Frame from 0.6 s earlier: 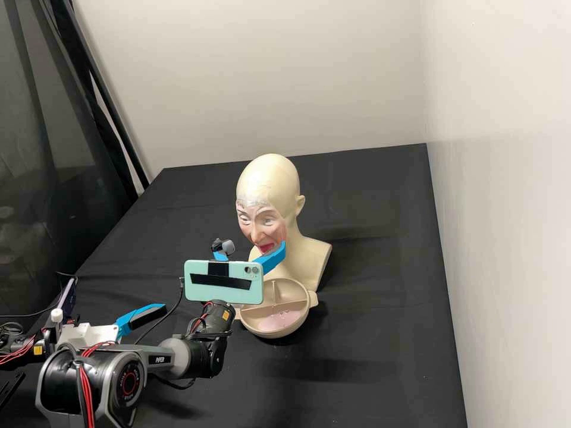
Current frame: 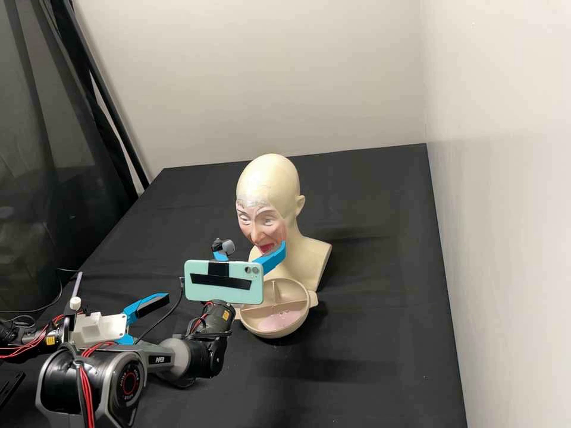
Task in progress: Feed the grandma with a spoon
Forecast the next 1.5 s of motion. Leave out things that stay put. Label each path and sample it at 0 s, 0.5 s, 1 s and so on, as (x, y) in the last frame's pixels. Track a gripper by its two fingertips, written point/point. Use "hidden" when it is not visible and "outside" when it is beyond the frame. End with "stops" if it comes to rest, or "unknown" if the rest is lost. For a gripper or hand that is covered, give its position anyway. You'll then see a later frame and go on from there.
right gripper: (285, 242)/(218, 241) (291, 258)/(223, 255) (298, 266)/(230, 261) (293, 265)/(231, 260)

